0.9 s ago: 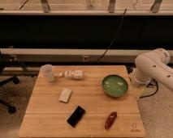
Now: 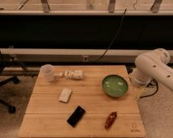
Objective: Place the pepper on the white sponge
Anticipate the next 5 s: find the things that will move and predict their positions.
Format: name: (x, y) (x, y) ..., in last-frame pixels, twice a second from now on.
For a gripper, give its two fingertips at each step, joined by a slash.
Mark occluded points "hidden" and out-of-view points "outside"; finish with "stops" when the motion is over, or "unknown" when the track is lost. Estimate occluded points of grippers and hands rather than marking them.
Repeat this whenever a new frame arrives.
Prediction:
robot's right gripper: (133, 99)/(128, 80) (133, 99)/(128, 80) (131, 104)/(124, 84) (128, 106)/(120, 87) (127, 110)/(117, 90) (126, 113)/(115, 93) (125, 115)/(114, 97) (124, 118)/(113, 99) (123, 119)/(112, 101) (122, 119)/(111, 102) (121, 119)/(110, 102)

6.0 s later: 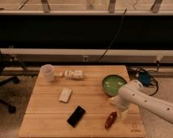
dark red pepper: (111, 120) (110, 120) (109, 120) (109, 120) (108, 119) (108, 119) (107, 119) (104, 117) (100, 114) (95, 111) (91, 109)
robot's right gripper: (120, 119)/(108, 103) (120, 120)/(107, 104) (119, 124)/(105, 109) (116, 125)/(106, 114) (111, 121)/(109, 119) (111, 120)/(110, 119) (108, 118)/(107, 117) (103, 114)/(102, 113) (100, 111)/(99, 111) (96, 105)/(95, 104) (89, 105)/(87, 103)

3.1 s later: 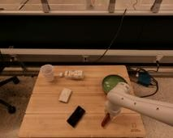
dark red pepper: (107, 119) (103, 116) (99, 114) (95, 111) (90, 108) (86, 106) (82, 103) (78, 100) (74, 97) (70, 95) (69, 94)
robot's right gripper: (108, 117)/(107, 117) (103, 114)/(102, 113) (99, 110)/(98, 109) (94, 106)/(92, 104) (89, 105)/(86, 102) (83, 100)/(82, 99) (80, 97)/(79, 97) (76, 95)/(75, 94) (74, 94)/(73, 94) (71, 94)/(70, 93) (70, 94)/(69, 93)

